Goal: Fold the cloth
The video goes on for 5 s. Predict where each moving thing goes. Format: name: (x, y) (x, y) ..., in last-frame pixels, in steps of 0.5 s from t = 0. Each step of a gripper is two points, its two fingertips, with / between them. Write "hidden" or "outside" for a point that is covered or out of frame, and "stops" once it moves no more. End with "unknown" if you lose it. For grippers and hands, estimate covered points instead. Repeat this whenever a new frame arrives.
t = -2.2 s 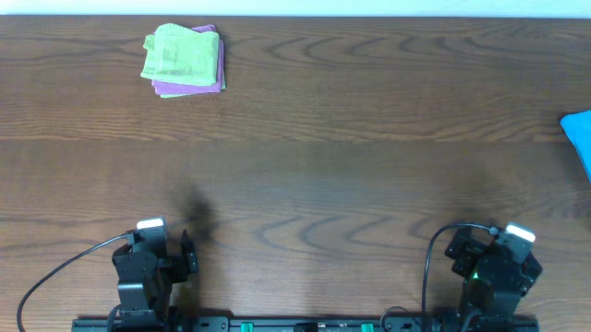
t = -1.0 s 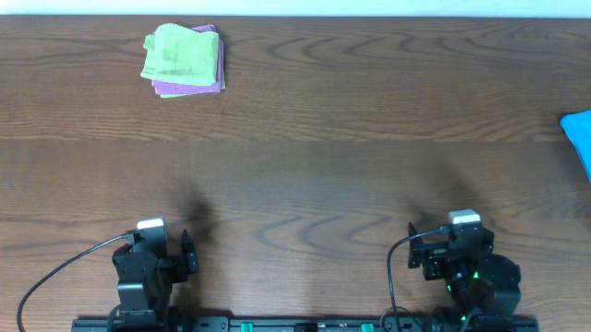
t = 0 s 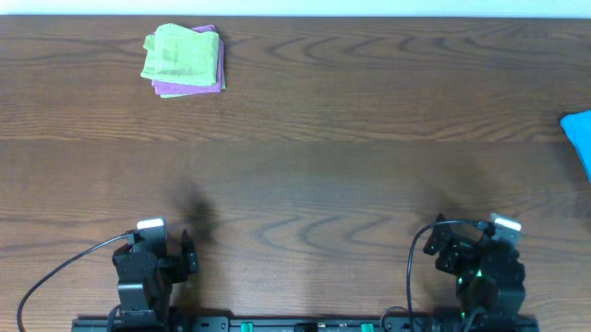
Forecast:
blue cloth: (582, 140) (582, 140) (582, 140) (582, 140) (582, 140) (582, 140) (582, 140) (564, 128) (534, 107) (476, 105) (305, 177)
robot's right gripper: (441, 216)/(487, 231) (456, 194)/(502, 219) (530, 218)/(557, 267) (557, 209)/outside outside outside (582, 185)/outside outside (578, 164)/(578, 164) (494, 76)/(494, 76) (324, 143)/(324, 143)

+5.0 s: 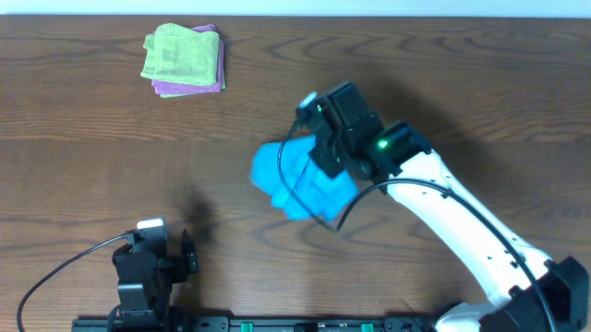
blue cloth: (305, 177) (332, 135) (316, 160) (325, 152) (332, 145) (332, 145) (332, 145) (332, 145) (330, 142) (335, 129) (346, 114)
robot's right gripper: (324, 143)/(324, 143) (348, 120)/(348, 120) (329, 136)/(329, 136) (356, 82)/(356, 82) (332, 145)/(374, 123) (314, 206)/(353, 188) (312, 202)/(348, 186) (325, 186)/(351, 175) (336, 182)/(339, 181) (336, 139)/(336, 139) (367, 91)/(367, 91)

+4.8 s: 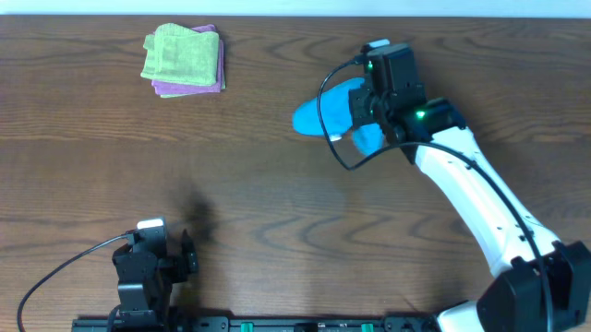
blue cloth: (345, 114) (348, 114) (348, 114) (348, 114) (348, 114) (347, 113) (342, 104) (342, 102) (340, 100) (340, 88) (342, 85)
robot's left gripper: (139, 237)/(185, 231) (139, 237)/(185, 231) (139, 237)/(185, 231) (170, 228)/(207, 219) (210, 214)/(228, 201) (273, 207)/(301, 193) (283, 158)/(309, 140) (305, 136)/(324, 112) (309, 127)/(324, 100) (308, 116)/(319, 88) (312, 95)/(318, 68)
robot's right gripper: (364, 92)/(364, 92) (368, 95)/(368, 95) (368, 96)/(368, 96) (368, 96)/(368, 96) (369, 96)/(369, 96) (367, 95)/(367, 95) (353, 77)/(353, 77) (351, 75)/(351, 75) (350, 73)/(350, 73) (357, 58)/(357, 58) (344, 71)/(344, 71)

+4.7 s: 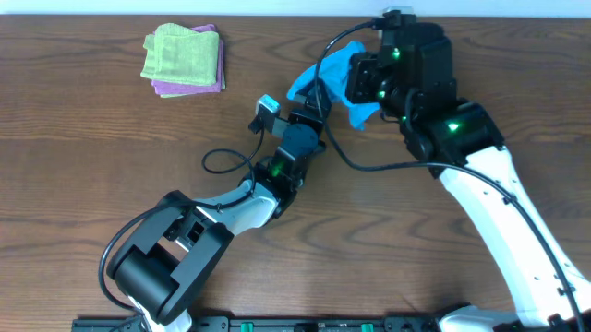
blue cloth: (340, 83) (343, 87) (347, 92) (350, 110) (347, 145) stops
robot's left gripper: (310, 107)/(319, 79) (309, 96)/(315, 68) (310, 84)/(310, 83) (319, 84)/(320, 83) (333, 96)/(333, 95) (306, 138)/(309, 135) (299, 154)/(305, 150) (280, 131)/(292, 129) (279, 134)/(293, 132) (293, 139)/(309, 138) (301, 141)/(302, 141)
robot's right gripper: (351, 58)/(351, 58) (346, 70)/(346, 70) (357, 63)/(357, 63) (360, 96)/(382, 93) (370, 132)/(421, 125) (367, 189)/(408, 193) (358, 184)/(392, 193) (355, 178)/(387, 187) stops

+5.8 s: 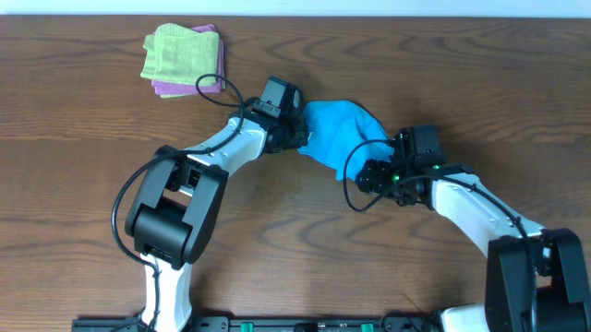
blue cloth: (345, 144) (345, 143) (345, 146) (344, 150) (342, 142) (339, 126) (336, 117) (338, 138) (339, 159) (340, 178) (340, 195)
robot's left gripper: (301, 135)/(302, 135) (301, 135)/(302, 135) (301, 139)/(302, 139) (292, 138)/(292, 137) (294, 119)/(295, 119) (275, 97)/(276, 97) (278, 66)/(279, 65) (261, 117)/(262, 117) (277, 156)/(278, 156) (270, 200)/(271, 200) (267, 226)/(268, 226)
robot's right gripper: (358, 179)/(387, 187) (367, 179)/(381, 182) (372, 182)/(372, 182) (386, 193)/(386, 193) (389, 159)/(389, 159) (400, 129)/(400, 129) (394, 88)/(394, 88) (392, 130)/(392, 130) (395, 172)/(395, 172) (393, 210)/(393, 210) (379, 243)/(407, 241)

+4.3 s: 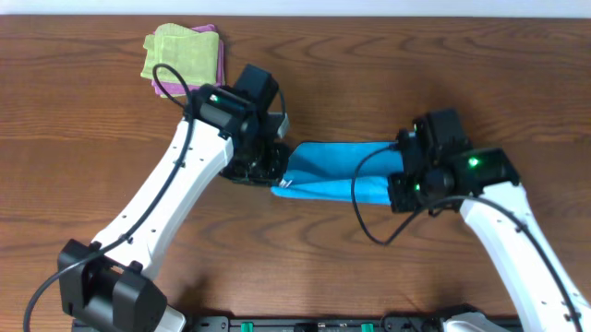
blue cloth: (340, 172) (340, 188) (339, 201) (337, 208) (337, 209) (335, 202) (338, 198) (339, 196) (339, 197) (334, 191) (330, 187)
robot's left gripper: (277, 183)/(278, 183) (264, 217)/(265, 217) (274, 234)/(288, 236) (285, 184)/(307, 185) (291, 175)/(311, 176) (280, 160)/(301, 160) (278, 143)/(298, 142) (282, 145)/(300, 143) (281, 159)/(298, 158) (293, 154)/(294, 154) (275, 143)/(281, 143)
robot's right gripper: (396, 197)/(396, 197) (389, 230)/(389, 230) (371, 240)/(413, 237) (375, 199)/(384, 198) (377, 183)/(378, 183) (375, 171)/(375, 171) (370, 152)/(370, 152) (375, 174)/(375, 174) stops

